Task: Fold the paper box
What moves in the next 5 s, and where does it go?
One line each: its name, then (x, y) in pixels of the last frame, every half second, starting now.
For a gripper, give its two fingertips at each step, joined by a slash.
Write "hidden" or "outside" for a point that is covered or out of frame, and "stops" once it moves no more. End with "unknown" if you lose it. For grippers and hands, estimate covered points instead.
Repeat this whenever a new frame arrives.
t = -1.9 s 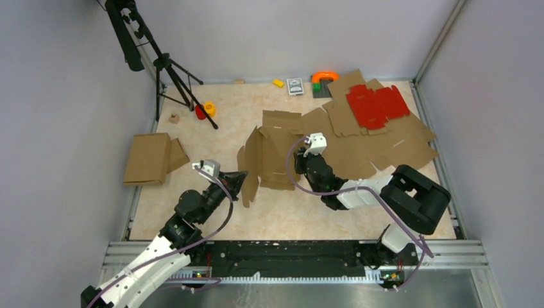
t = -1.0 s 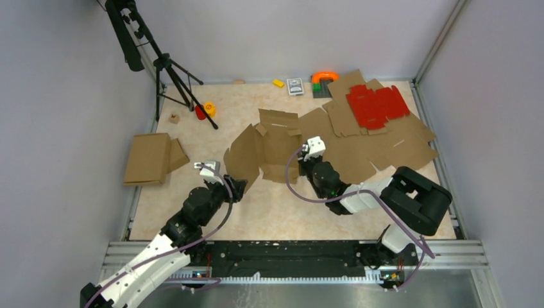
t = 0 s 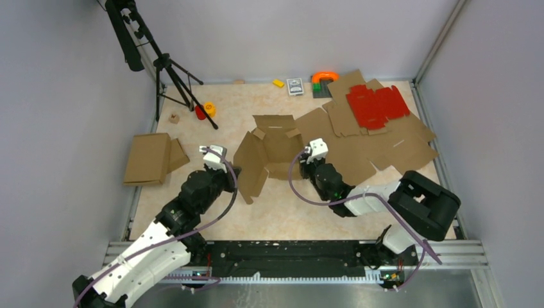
brown cardboard box blank: (268, 154) (271, 156) (270, 159) (271, 161) (273, 163) (273, 164) (271, 162) (271, 159) stops
robot's left gripper: (240, 168)/(240, 168) (245, 170)/(245, 170) (247, 175)/(247, 175) stops
robot's right gripper: (299, 155)/(303, 153) (299, 158)/(300, 158) (296, 157)/(296, 157) (299, 163)/(300, 163) (294, 170)/(302, 169) (293, 172)/(308, 169) (299, 173)/(317, 171) (303, 175)/(320, 177) (300, 160)/(313, 164) (309, 147)/(322, 150) (298, 145)/(306, 139)

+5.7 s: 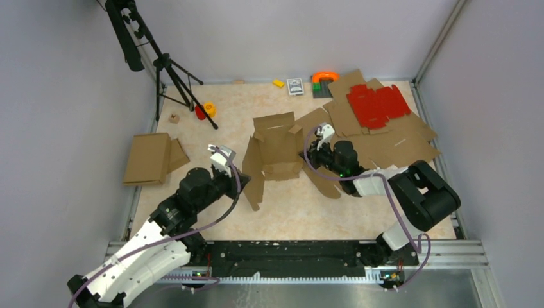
brown cardboard box blank: (273, 155) (266, 152) (261, 150) (256, 149) (253, 150) (253, 152) (253, 164) (255, 170) (257, 171) (260, 163) (264, 164)
robot's left gripper: (248, 176)/(250, 177) (233, 160)/(249, 166) (215, 148)/(240, 159) (220, 130)/(241, 145) (223, 104)/(238, 125) (235, 129)/(242, 143) (240, 157)/(245, 167) (230, 174)/(237, 182) (239, 184)/(239, 184) (244, 168)/(244, 168) (254, 173)/(254, 173)

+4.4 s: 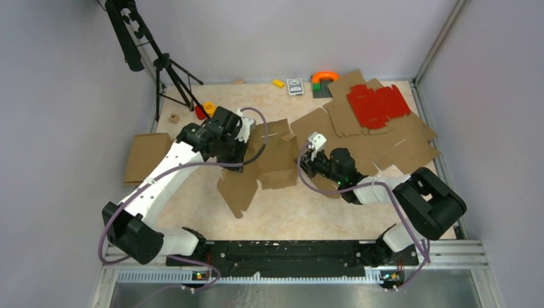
brown cardboard box blank: (259, 163) (264, 163) (263, 170) (262, 175) (260, 175) (259, 176) (261, 175) (262, 173) (263, 172) (266, 171) (268, 171)
robot's left gripper: (242, 171)/(242, 171) (251, 170)/(251, 170) (253, 179)/(253, 179) (249, 186)/(249, 186) (248, 188)/(248, 188) (249, 189)/(249, 189) (254, 186)/(254, 186) (253, 186)/(253, 186) (253, 187)/(253, 187) (258, 185)/(258, 185) (260, 185)/(260, 185)

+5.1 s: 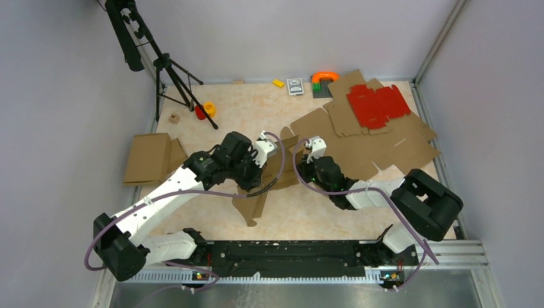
robot's left gripper: (261, 184)/(261, 184) (265, 177)/(265, 177) (265, 175)/(265, 175) (263, 172)/(263, 172) (263, 171)/(263, 171) (265, 172)/(265, 172) (269, 173)/(270, 173) (262, 173)/(273, 183) (263, 168)/(276, 178) (261, 170)/(276, 173) (260, 166)/(274, 168)
robot's right gripper: (295, 166)/(295, 165) (296, 168)/(298, 167) (293, 171)/(299, 169) (292, 182)/(300, 174) (290, 186)/(302, 171) (295, 179)/(308, 163) (293, 176)/(304, 164) (295, 175)/(305, 164) (296, 174)/(305, 166) (294, 172)/(300, 170) (295, 171)/(300, 170)

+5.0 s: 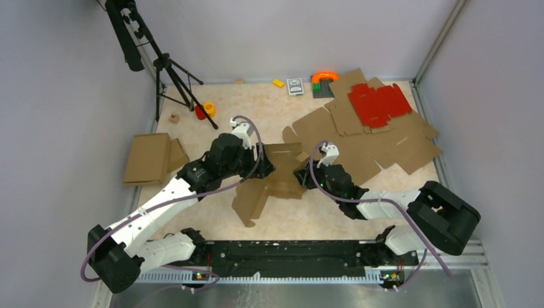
brown cardboard box blank: (270, 179) (273, 173) (275, 167) stops
robot's left gripper: (260, 166)/(274, 167) (260, 164)/(277, 163) (252, 165)/(272, 164) (257, 169)/(272, 168) (262, 171)/(272, 170) (263, 170)/(272, 169) (260, 171)/(269, 171) (257, 172)/(265, 172) (255, 170)/(264, 170) (256, 170)/(264, 171) (251, 167)/(259, 169)
robot's right gripper: (295, 170)/(301, 169) (293, 169)/(300, 170) (298, 165)/(303, 165) (296, 164)/(304, 164) (297, 164)/(309, 166) (294, 162)/(308, 166) (294, 166)/(315, 165) (295, 165)/(317, 160) (304, 163)/(312, 160) (303, 163)/(308, 161) (303, 168)/(308, 164)

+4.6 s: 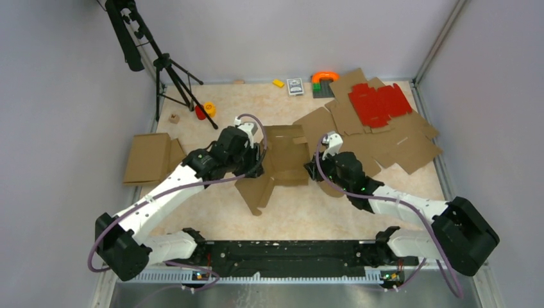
brown cardboard box blank: (273, 164) (272, 163) (274, 165) (276, 164) (276, 163) (277, 167) (278, 171) (276, 175) stops
robot's right gripper: (304, 163)/(310, 161) (303, 171)/(309, 166) (310, 169)/(320, 161) (322, 162)/(333, 156) (330, 151)/(342, 151) (310, 156)/(319, 151) (316, 169)/(325, 164) (311, 178)/(318, 171) (305, 193)/(311, 182) (302, 198)/(309, 186) (308, 189)/(315, 177)

